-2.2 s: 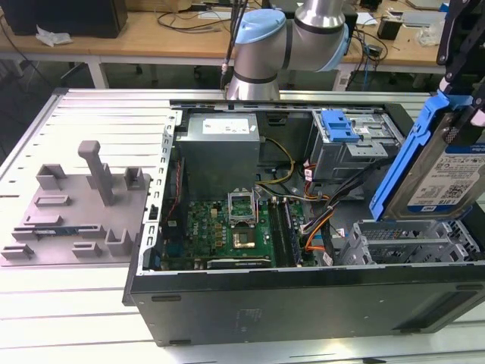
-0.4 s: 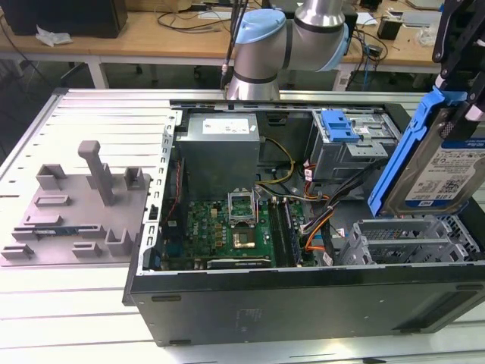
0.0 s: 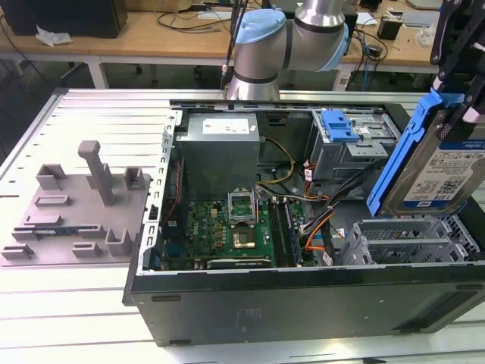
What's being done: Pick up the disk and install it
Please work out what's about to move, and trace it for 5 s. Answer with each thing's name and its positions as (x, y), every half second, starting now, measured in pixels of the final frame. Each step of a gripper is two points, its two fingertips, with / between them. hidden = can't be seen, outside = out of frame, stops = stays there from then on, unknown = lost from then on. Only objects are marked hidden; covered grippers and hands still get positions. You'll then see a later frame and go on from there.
hard disk in blue caddy: (445, 158) (444, 159) (443, 160) (443, 161) (443, 163) (443, 165) (442, 167) (441, 169) (441, 171) (440, 174) (439, 176)
gripper: (432, 121)/(446, 138) (431, 123)/(445, 140) (430, 123)/(445, 141) (430, 125)/(444, 142) (429, 127)/(444, 145) (430, 130)/(444, 148) (428, 132)/(443, 150) (427, 135)/(442, 152) (427, 136)/(441, 154) (426, 140)/(441, 158) (425, 142)/(440, 160)

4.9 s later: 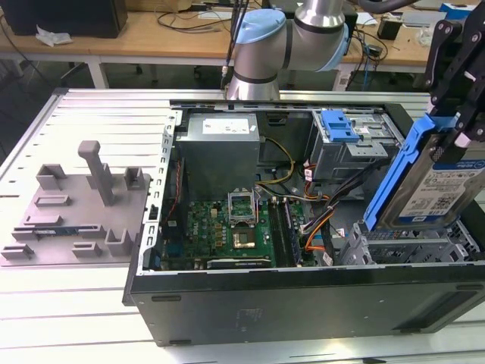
hard disk in blue caddy: (439, 175) (437, 177) (436, 180) (435, 182) (434, 184) (433, 186) (431, 190) (430, 192) (429, 197) (428, 200) (428, 203)
gripper: (426, 142)/(440, 160) (424, 144)/(439, 162) (423, 146)/(437, 164) (422, 148)/(436, 166) (421, 151)/(434, 169) (419, 154)/(433, 172) (418, 156)/(432, 175) (417, 160)/(430, 178) (416, 165)/(429, 184) (417, 169)/(430, 188) (417, 174)/(430, 193)

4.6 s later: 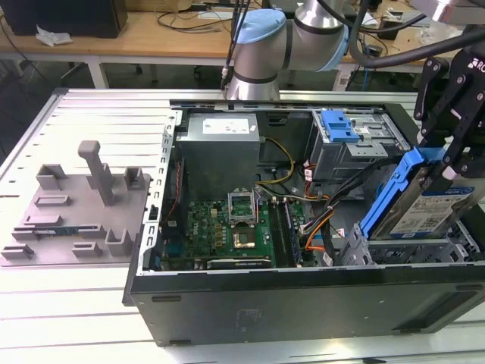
hard disk in blue caddy: (428, 201) (428, 204) (427, 206) (426, 208) (425, 210) (424, 212) (423, 214) (422, 216) stops
gripper: (417, 171)/(430, 190) (417, 175)/(430, 194) (417, 177)/(430, 197) (416, 180)/(429, 199) (415, 182)/(427, 202) (413, 185)/(426, 204) (412, 188)/(424, 208) stops

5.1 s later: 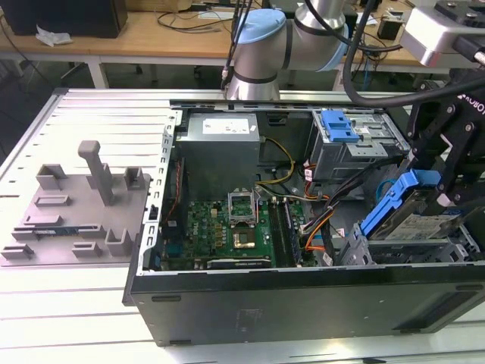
hard disk in blue caddy: (422, 218) (407, 233) (392, 248) (383, 257) stops
gripper: (409, 186)/(426, 213) (409, 186)/(426, 213) (407, 181)/(430, 217) (406, 178)/(432, 219) (406, 178)/(432, 219) (406, 178)/(432, 219) (406, 178)/(432, 219) (397, 163)/(422, 198) (393, 155)/(417, 187) (397, 152)/(422, 183) (404, 157)/(432, 186)

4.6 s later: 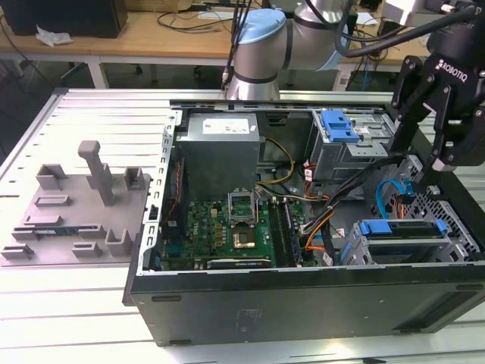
gripper: (398, 153)/(423, 184) (407, 158)/(437, 187) (419, 162)/(453, 188) (427, 160)/(463, 182) (426, 149)/(461, 168) (422, 148)/(446, 161) (420, 148)/(442, 161) (425, 148)/(445, 161) (422, 150)/(438, 162) (427, 151)/(442, 163) (433, 151)/(449, 164)

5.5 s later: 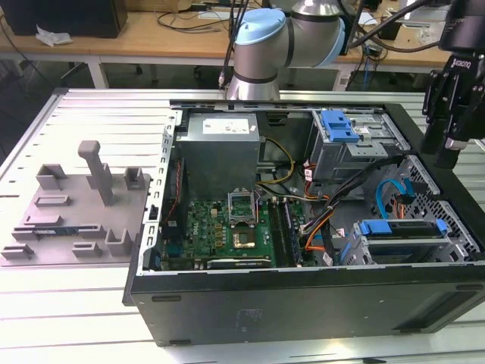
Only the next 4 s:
gripper: (429, 154)/(442, 167) (427, 158)/(439, 171) (423, 160)/(435, 173) (423, 164)/(433, 174) (423, 165)/(431, 173) (424, 169)/(433, 177) (424, 171)/(433, 179) (422, 175)/(431, 183) (416, 183)/(424, 191)

